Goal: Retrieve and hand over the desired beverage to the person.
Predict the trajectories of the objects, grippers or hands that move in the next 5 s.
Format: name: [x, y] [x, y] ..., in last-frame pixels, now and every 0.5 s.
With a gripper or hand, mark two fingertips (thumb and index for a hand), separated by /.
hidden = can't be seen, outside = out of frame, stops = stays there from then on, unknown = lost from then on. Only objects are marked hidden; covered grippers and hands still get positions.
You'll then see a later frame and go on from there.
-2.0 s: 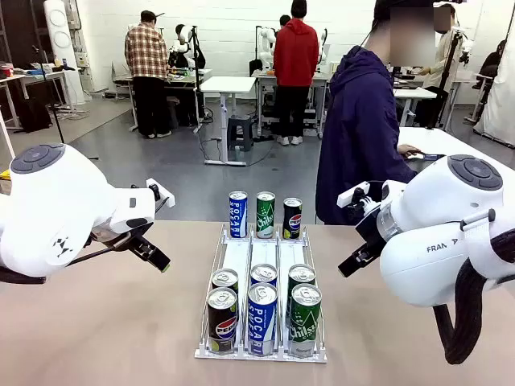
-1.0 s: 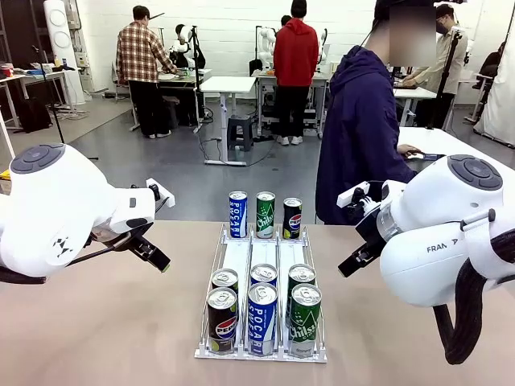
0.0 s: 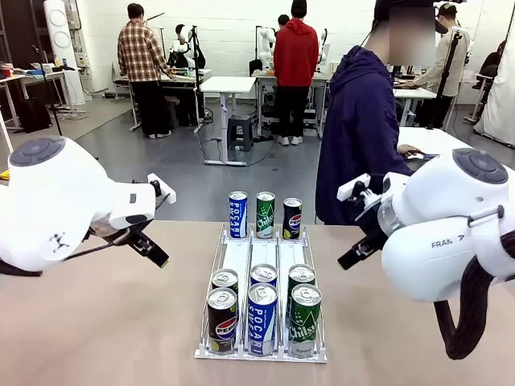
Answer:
black serving tray: [441, 170] [442, 171] [443, 171] [443, 171] [440, 170] [429, 165] [416, 161] [394, 163] [353, 165] [294, 162] [271, 158]
hand on the left: outside [464, 185]/[460, 191] [464, 185]/[460, 191] [464, 185]/[460, 191] [460, 183]/[458, 189] [441, 174]/[444, 181] [416, 167]/[423, 174] [368, 163]/[372, 172] [308, 158]/[310, 167] [245, 152]/[242, 160] [223, 145]/[217, 152]
hand on the right: [420, 151]/[412, 155] [417, 150]/[410, 155] [415, 150]/[408, 154] [416, 150]/[408, 154] [415, 149]/[408, 154] [413, 145]/[405, 150] [413, 143]/[406, 148] [420, 149]/[412, 154] [395, 157]/[387, 161] [350, 160]/[343, 166] [334, 158]/[331, 166]
robot's left gripper: [164, 263]/[139, 243] [153, 179]/[124, 152] [151, 164]/[121, 136] [131, 156]/[111, 137] [16, 133]/[14, 132] [3, 118]/outside [7, 123]/outside stops
robot's right gripper: [369, 248]/[342, 266] [415, 174]/[382, 197] [429, 150]/[394, 178] [437, 156]/[410, 172] outside/[504, 149] outside stops

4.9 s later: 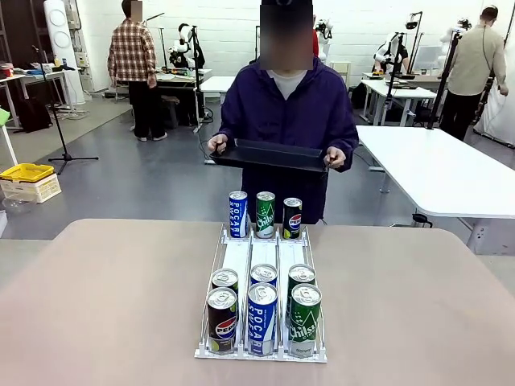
black serving tray: [270, 158] [274, 161] [262, 158] [257, 163] [257, 163] [261, 161] stops
black Pepsi can: [292, 219] [292, 219] [292, 219] [292, 219] [292, 219] [292, 219] [292, 219] [292, 219] [293, 213] [295, 183] [297, 153]
hand on the left: [223, 145]/[217, 152] [224, 146]/[218, 154] [205, 147]/[199, 155] [198, 154]/[191, 163] [198, 154]/[192, 163] [204, 149]/[199, 161] [210, 151]/[205, 160] stops
hand on the right: [332, 157]/[329, 165] [344, 162]/[338, 170] [327, 155]/[325, 165] [321, 156]/[318, 166] [319, 155]/[318, 165] [322, 152]/[321, 163] [319, 157]/[322, 170] [291, 186]/[305, 198] [290, 196]/[295, 203] [293, 165]/[299, 173] [295, 135]/[303, 144]

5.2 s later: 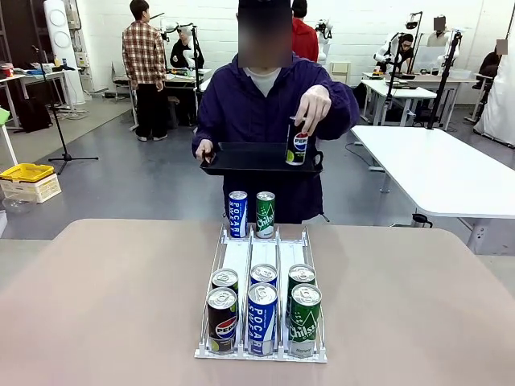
black serving tray: [262, 159] [261, 161] [260, 162] [259, 164] [258, 167] [257, 170] [260, 165] [266, 162] stops
black Pepsi can: [298, 141] [295, 187] [293, 215] stops
hand on the left: [208, 150]/[204, 160] [208, 151]/[203, 161] [207, 152]/[202, 161] [205, 154]/[200, 164] [203, 157]/[198, 167] [201, 160]/[197, 170] [204, 157]/[200, 166] [211, 151]/[206, 162] [211, 149]/[207, 160] [212, 146]/[208, 158] outside
hand on the right: [296, 123]/[305, 132] [293, 171]/[299, 180] [291, 199]/[294, 207] [306, 176]/[310, 188] [316, 159]/[319, 173] [314, 159]/[316, 175] [316, 154]/[320, 169] [323, 151]/[326, 166] stops
robot's left gripper: [5, 122]/outside [5, 122]/outside [5, 122]/outside [5, 122]/outside [38, 134]/[24, 138] [168, 191]/[126, 184] [201, 244]/[154, 241] [206, 250]/[160, 248] [204, 249]/[158, 247] [215, 269]/[169, 263] [228, 290]/[181, 288]

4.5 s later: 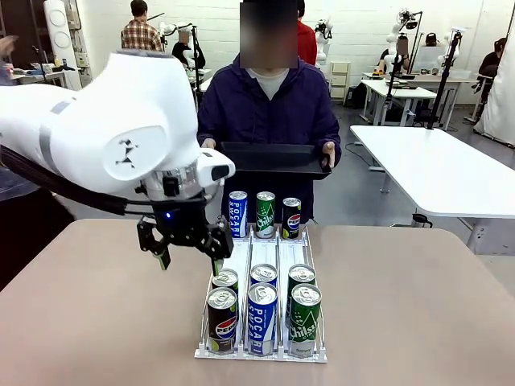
black Pepsi can: [225, 299] [225, 299] [225, 299] [225, 299] [225, 299] [225, 299] [224, 299] [224, 298] [223, 295] [215, 246] [232, 193]
hand on the right: [325, 150]/[328, 166] [325, 150]/[328, 166] [325, 150]/[328, 166] [325, 150]/[329, 166] [326, 150]/[329, 167] [327, 151]/[330, 167] [327, 151]/[331, 168] [327, 151]/[331, 168] [328, 150]/[332, 167] [331, 150]/[334, 167] [335, 142]/[333, 160]
robot's left gripper: [215, 269]/[169, 263] [228, 290]/[181, 288] [237, 300]/[189, 299] [240, 303]/[193, 302] [241, 303]/[195, 300] [242, 308]/[196, 303] [224, 307]/[214, 306] [224, 306]/[216, 305] [233, 305]/[206, 301] [231, 241]/[199, 236] [248, 179]/[216, 173]

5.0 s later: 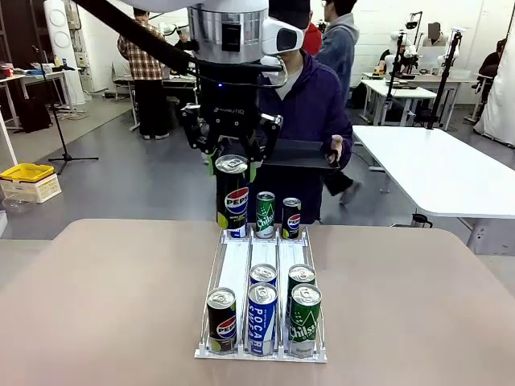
black serving tray: [275, 155] [270, 169] [264, 183] [258, 197] [256, 200] [257, 201] [260, 201] [259, 200] [259, 198] stops
black Pepsi can: [232, 193] [234, 192] [236, 190] [238, 189] [238, 189] [238, 189] [236, 184] [216, 157] [211, 153] [213, 156] [210, 161]
hand on the left: [209, 149]/[206, 161] [199, 158]/[197, 173] [189, 167]/[188, 186] [179, 176]/[179, 198] [176, 180]/[176, 202] [176, 180]/[177, 202] [181, 178]/[180, 199] [181, 176]/[181, 198] stops
hand on the right: [335, 142]/[333, 160] [336, 153]/[335, 174] [337, 163]/[337, 187] [338, 173]/[339, 201] [336, 175]/[337, 204] [338, 175]/[338, 206] [342, 177]/[341, 207] [342, 177]/[341, 207] [341, 176]/[340, 206] stops
robot's left gripper: [248, 179]/[216, 173] [253, 173]/[223, 167] [255, 174]/[224, 168] [255, 174]/[224, 168] [255, 174]/[224, 168] [255, 174]/[224, 168] [253, 172]/[223, 166] [227, 134]/[199, 133] [224, 140]/[199, 140] [225, 142]/[200, 142] [223, 147]/[198, 147]

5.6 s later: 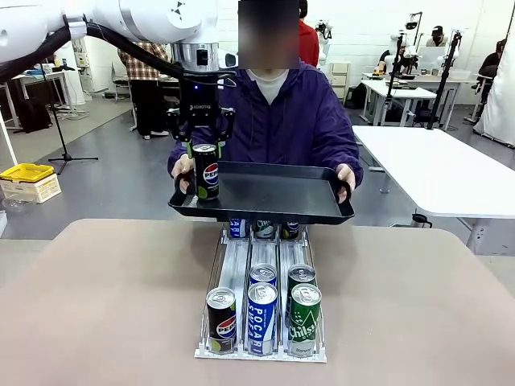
black serving tray: [262, 194] [262, 194] [263, 185] [267, 165] [271, 162] [272, 171] stops
black Pepsi can: [206, 172] [208, 175] [211, 167] [221, 148] [230, 149] [233, 159] [231, 154] [233, 155] [234, 156] stops
hand on the left: [184, 171]/[184, 191] [186, 173]/[186, 193] [190, 164]/[190, 183] [200, 147]/[201, 162] [211, 147]/[213, 162] [215, 157]/[215, 170] [216, 154]/[213, 167] [239, 159]/[236, 167] [258, 170]/[258, 175] [258, 197]/[268, 204] [257, 195]/[266, 203]
hand on the right: [342, 175]/[342, 200] [341, 177]/[341, 201] [339, 170]/[340, 191] [335, 152]/[338, 171] [331, 150]/[334, 168] [327, 162]/[328, 176] stops
robot's left gripper: [221, 156]/[191, 157] [227, 149]/[188, 149] [225, 145]/[186, 145] [212, 121]/[168, 114] [194, 154]/[149, 146] [176, 167]/[130, 160] [178, 169]/[132, 162] [175, 167]/[132, 160] [166, 164]/[128, 157] stops

